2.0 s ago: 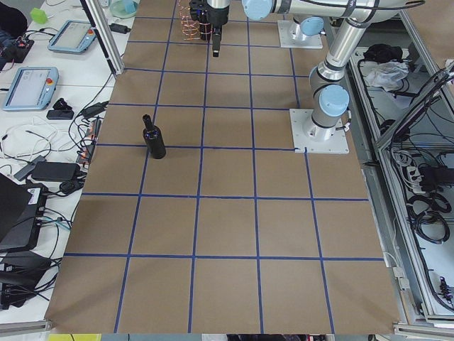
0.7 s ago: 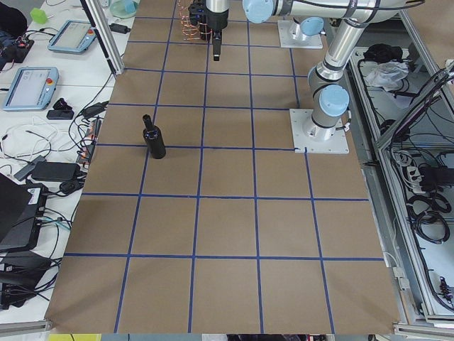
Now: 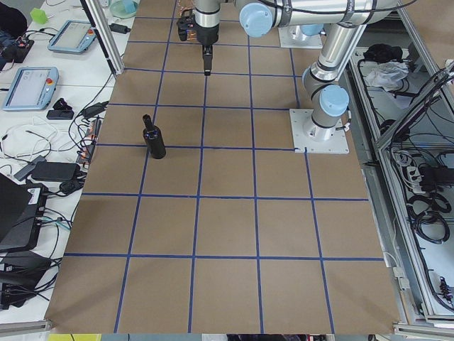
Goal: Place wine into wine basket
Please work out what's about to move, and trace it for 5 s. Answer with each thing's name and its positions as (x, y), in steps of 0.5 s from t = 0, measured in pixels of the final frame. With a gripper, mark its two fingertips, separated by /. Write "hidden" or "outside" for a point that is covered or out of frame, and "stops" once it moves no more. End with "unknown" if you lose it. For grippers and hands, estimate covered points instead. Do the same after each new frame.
dark wine bottle: (154, 139) (154, 139) (154, 139) (154, 139) (154, 139) (154, 139) (154, 139) (155, 135) (158, 128) (161, 119) (174, 98)
robot's left gripper: (208, 75)/(207, 59) (182, 94)/(183, 77) (164, 113)/(167, 95) (152, 126)/(156, 108) (146, 130)/(151, 112) (145, 132)/(150, 114) (149, 131)/(152, 118) (151, 127)/(153, 121) (151, 125)/(153, 119) (159, 106)/(160, 100) (174, 84)/(175, 78)

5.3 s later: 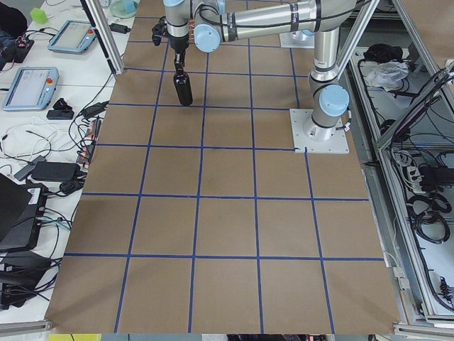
dark wine bottle: (182, 86) (198, 72) (211, 63) (216, 62) (219, 62) stops
robot's left gripper: (182, 72)/(182, 67) (199, 55)/(200, 51) (211, 47)/(212, 43) (215, 48)/(216, 44) (215, 48)/(216, 43) (209, 45)/(212, 32) (189, 55)/(190, 40) (185, 82)/(182, 66) (194, 86)/(191, 71) (198, 85)/(195, 70) (199, 85)/(196, 70)
robot's right gripper: outside outside outside outside outside outside outside (209, 5)/outside (209, 30)/(213, 19) (213, 41)/(217, 30) (216, 48)/(220, 37)

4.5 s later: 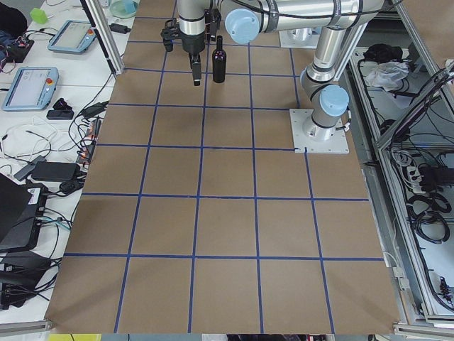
dark wine bottle: (220, 62) (220, 62) (220, 62) (220, 62) (219, 61) (212, 49) (205, 35) hidden hidden hidden hidden
robot's left gripper: (197, 85)/(195, 70) (199, 85)/(196, 70) (200, 85)/(197, 70) (200, 85)/(197, 70) (200, 85)/(197, 70) (200, 85)/(197, 69) (200, 85)/(197, 69) (200, 78)/(198, 63) (203, 63)/(203, 49) (208, 62)/(208, 49) (208, 63)/(208, 49)
robot's right gripper: (213, 41)/(217, 29) (216, 48)/(220, 36) (217, 50)/(220, 40) (217, 49)/(219, 44) (217, 47)/(219, 43) (219, 21)/(220, 17) outside outside outside outside outside

